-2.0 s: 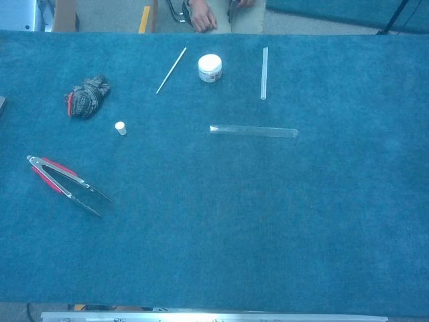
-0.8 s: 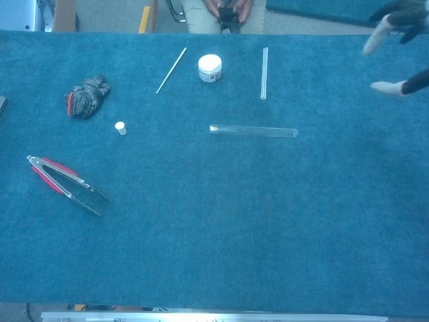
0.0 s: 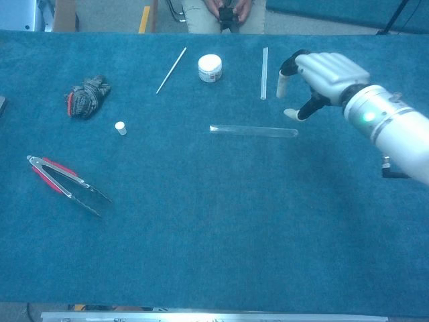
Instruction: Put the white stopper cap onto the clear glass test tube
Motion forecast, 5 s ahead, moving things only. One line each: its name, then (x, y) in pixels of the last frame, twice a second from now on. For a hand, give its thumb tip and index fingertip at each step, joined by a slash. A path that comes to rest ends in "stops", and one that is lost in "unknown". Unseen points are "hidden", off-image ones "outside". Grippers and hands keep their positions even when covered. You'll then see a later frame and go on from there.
clear glass test tube: (253, 131) (253, 131) (253, 131) (253, 131) (252, 131) (251, 117) (271, 72) (298, 53) (307, 58) (315, 59) (321, 60)
left robot hand: outside outside outside outside outside outside outside (57, 112)/(74, 92) (102, 122)/(115, 108) (119, 124)/(129, 114) (124, 125)/(133, 116)
right robot hand: (286, 111)/(280, 97) (261, 128)/(256, 115) (251, 135)/(246, 122) (251, 138)/(247, 125) (249, 137)/(246, 127) (249, 123)/(245, 113) (270, 78)/(265, 67) (297, 60)/(292, 48) (307, 64)/(301, 53) (315, 66)/(309, 54) (320, 67)/(314, 55)

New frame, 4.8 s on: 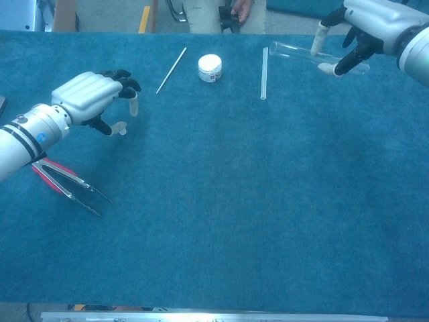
clear glass test tube: (320, 59) (322, 62) (321, 62) (320, 64) (319, 65) (320, 65) (321, 65) (323, 64) (312, 67) (268, 78) (222, 88)
white stopper cap: (121, 128) (121, 128) (121, 128) (121, 128) (121, 128) (121, 128) (121, 128) (122, 129) (112, 110) (77, 74) (58, 47)
left robot hand: (125, 124)/(134, 115) (122, 127)/(131, 119) (120, 128)/(127, 120) (117, 129)/(125, 120) (115, 130)/(123, 122) (117, 131)/(124, 123) (118, 131)/(125, 124) (120, 132)/(125, 125) (108, 114)/(115, 105) (72, 78)/(80, 69) (54, 51)/(62, 41)
right robot hand: (319, 66)/(314, 54) (320, 68)/(315, 57) (320, 69)/(315, 58) (319, 71)/(313, 60) (317, 72)/(312, 61) (318, 72)/(313, 61) (320, 71)/(315, 61) (321, 71)/(316, 60) (311, 74)/(306, 63) (268, 85)/(263, 74) (223, 96)/(219, 85)

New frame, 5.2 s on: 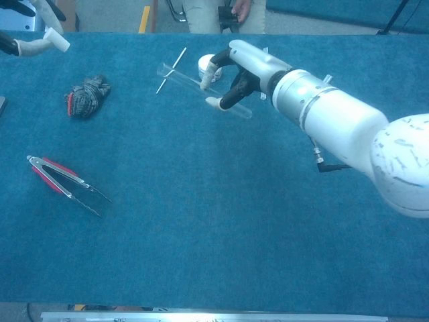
clear glass test tube: (206, 92) (180, 96) (168, 95) (160, 96) (156, 97) (156, 94) stops
white stopper cap: (57, 40) (71, 44) (84, 52) (99, 55) (100, 52) (101, 54) (102, 56) (102, 58) (104, 59) (108, 62) (110, 63)
left robot hand: (52, 43)/(61, 33) (65, 48)/(74, 38) (79, 55)/(88, 46) (94, 58)/(102, 48) (95, 54)/(103, 45) (97, 58)/(105, 48) (98, 60)/(106, 50) (98, 62)/(106, 53) (99, 63)/(108, 54) (104, 66)/(112, 56) (105, 66)/(114, 55)
right robot hand: (206, 100)/(202, 89) (182, 104)/(178, 93) (168, 103)/(166, 92) (160, 105)/(158, 93) (157, 105)/(155, 93) (158, 102)/(156, 91) stops

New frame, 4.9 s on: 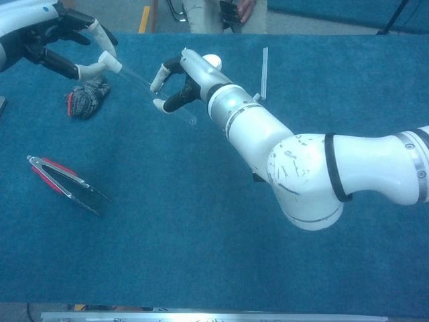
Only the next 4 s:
clear glass test tube: (153, 93) (158, 92) (194, 101) (224, 116) (221, 134) stops
white stopper cap: (110, 62) (109, 66) (145, 102) (178, 129) (180, 151) stops
left robot hand: (107, 66)/(115, 56) (97, 67)/(113, 52) (74, 63)/(94, 39) (26, 46)/(46, 15) (7, 54)/(26, 21) (8, 59)/(28, 25) outside outside outside
right robot hand: (153, 101)/(152, 91) (158, 99)/(156, 89) (197, 107)/(193, 96) (224, 122)/(221, 113) (219, 140)/(216, 130) (222, 135)/(212, 110) (250, 105)/(238, 70) (334, 85)/(322, 39) outside
human hand on the left: outside (220, 15)/(218, 19) (219, 18)/(216, 20) (219, 19)/(216, 21) (219, 18)/(216, 20) (219, 19)/(216, 21) (219, 18)/(216, 20) (209, 16)/(205, 27) (206, 26)/(196, 30)
human hand on the right: (240, 15)/(242, 21) (239, 8)/(241, 21) (233, 12)/(240, 21) (233, 14)/(239, 23) (233, 15)/(239, 21) (231, 11)/(239, 21) (233, 12)/(240, 21) stops

